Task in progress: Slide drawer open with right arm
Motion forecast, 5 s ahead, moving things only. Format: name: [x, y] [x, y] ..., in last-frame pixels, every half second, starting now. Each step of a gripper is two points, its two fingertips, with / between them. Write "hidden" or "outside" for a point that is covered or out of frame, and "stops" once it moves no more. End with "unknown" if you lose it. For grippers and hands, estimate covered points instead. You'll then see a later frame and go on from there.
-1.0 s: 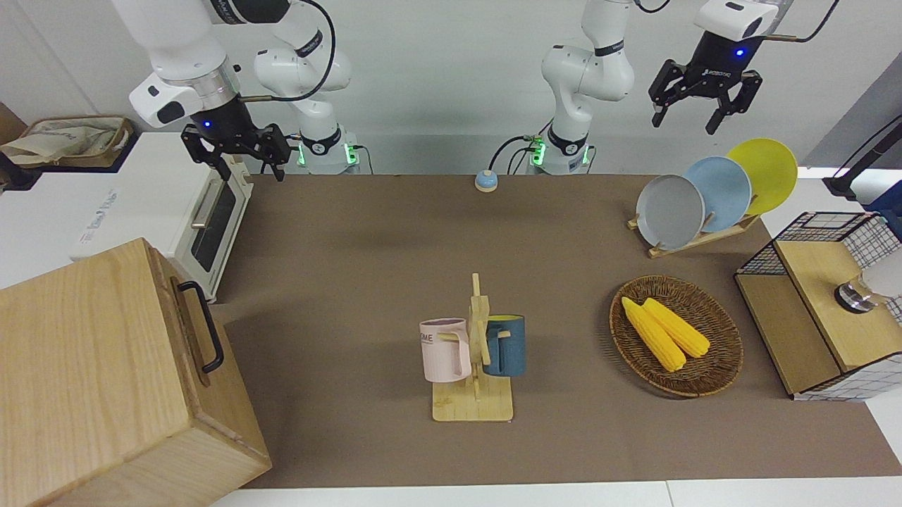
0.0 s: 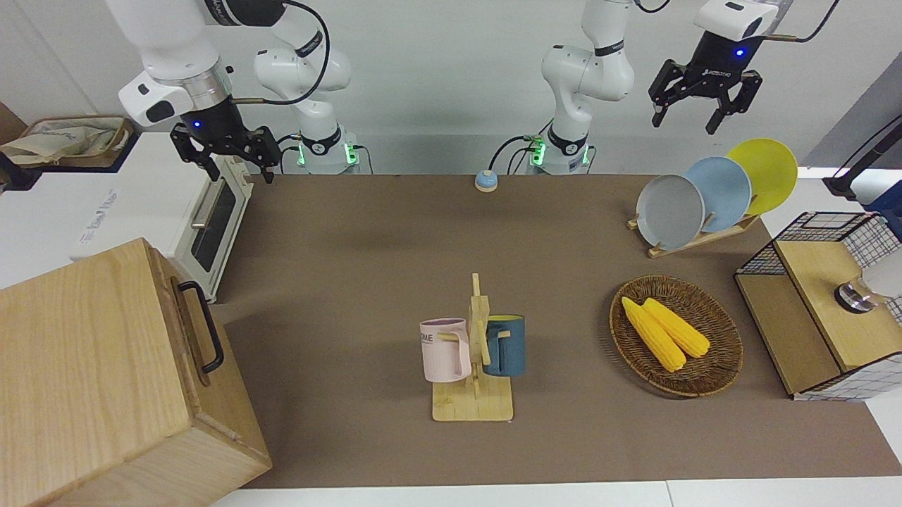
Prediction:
wooden drawer with black handle: [118, 377] [118, 377] [118, 377] [118, 377] [118, 377] [118, 377] [118, 377] [118, 377] [118, 377] [125, 374] [171, 354]
robot's right gripper: [221, 178]/[271, 180] [209, 181]/[263, 189] [211, 191]/[266, 203] [221, 215]/[270, 232] [207, 244]/[248, 263] [207, 276]/[236, 294] [201, 299]/[223, 318] [188, 300]/[212, 323] [189, 308]/[208, 325] [193, 319]/[198, 323] [245, 295]/[249, 300]

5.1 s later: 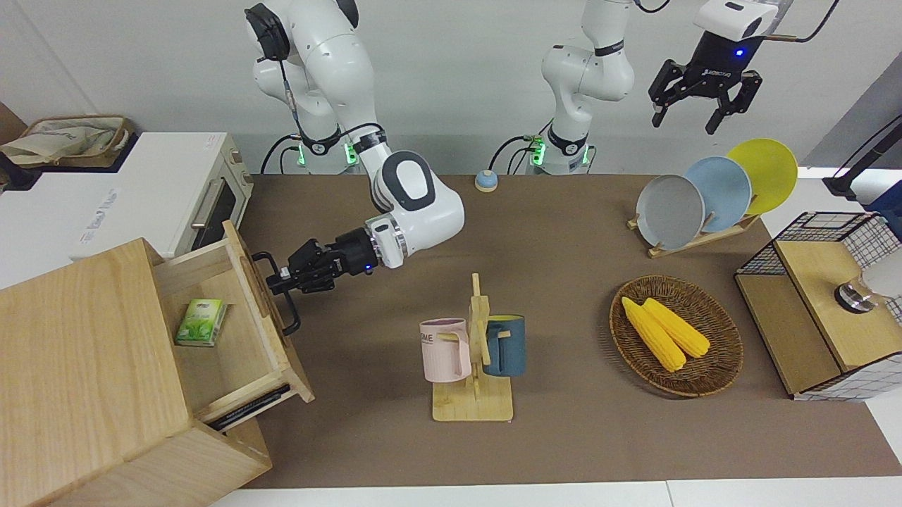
wooden drawer with black handle: [192, 345] [228, 328] [269, 308] stops
small green box: [202, 323] [240, 304] [287, 282] stops
robot's right gripper: [266, 287]/[269, 292] [329, 257]/[331, 263] [352, 245]/[354, 250] [377, 225]/[379, 241] [383, 215]/[386, 242] [383, 215]/[397, 239] [370, 196]/[404, 214] [333, 181]/[379, 195] [302, 151]/[354, 160] [254, 151]/[306, 156] [226, 177]/[276, 181]

